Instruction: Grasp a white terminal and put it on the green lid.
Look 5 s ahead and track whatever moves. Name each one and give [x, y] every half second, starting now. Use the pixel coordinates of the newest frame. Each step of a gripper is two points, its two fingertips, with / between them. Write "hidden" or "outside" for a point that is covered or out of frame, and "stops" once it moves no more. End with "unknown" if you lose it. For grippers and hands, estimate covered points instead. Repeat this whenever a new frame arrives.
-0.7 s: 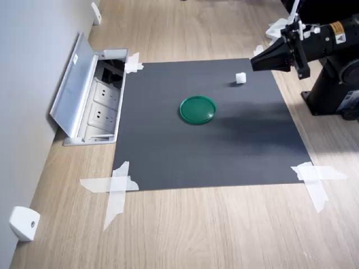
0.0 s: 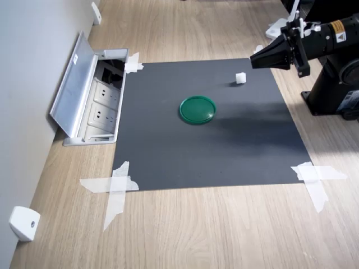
black robot gripper: [251, 59]/[252, 65] [253, 58]/[255, 64] [255, 56]/[258, 62] [256, 48]/[260, 53] [259, 55]/[264, 59] [259, 63]/[268, 73] [252, 58]/[265, 73] [243, 52]/[256, 68] [235, 67]/[248, 81] [237, 72]/[246, 83] [236, 74]/[243, 82]

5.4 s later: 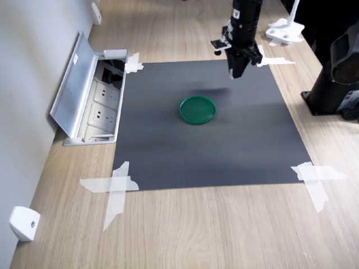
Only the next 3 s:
white terminal: [234, 73] [200, 90] [196, 101] [188, 112] stops
black robot gripper: [232, 71]/[237, 77] [199, 87]/[204, 95] [195, 96]/[201, 104] [188, 92]/[200, 103] [178, 66]/[183, 69] [199, 27]/[203, 33] [237, 31]/[239, 38]

